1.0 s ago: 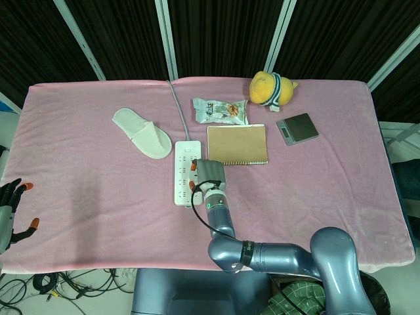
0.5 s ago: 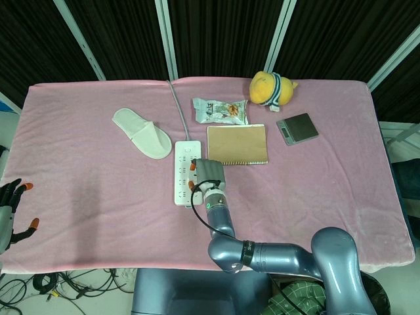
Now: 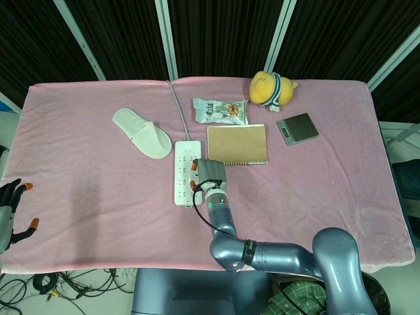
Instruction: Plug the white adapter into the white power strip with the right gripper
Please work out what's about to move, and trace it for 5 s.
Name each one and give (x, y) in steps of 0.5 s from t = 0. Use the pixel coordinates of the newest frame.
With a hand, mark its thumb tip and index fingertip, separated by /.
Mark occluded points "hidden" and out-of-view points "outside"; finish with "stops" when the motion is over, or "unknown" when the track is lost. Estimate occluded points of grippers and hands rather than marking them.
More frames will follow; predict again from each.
right robot hand: (192, 182)/(194, 169) (192, 182)/(194, 169) (190, 184)/(191, 171) (186, 185)/(186, 173) (185, 186)/(184, 174) (184, 186)/(183, 173) (186, 186)/(185, 174) (186, 188)/(184, 175) (186, 188)/(184, 175) (187, 194)/(183, 161) (231, 176)/(232, 137)

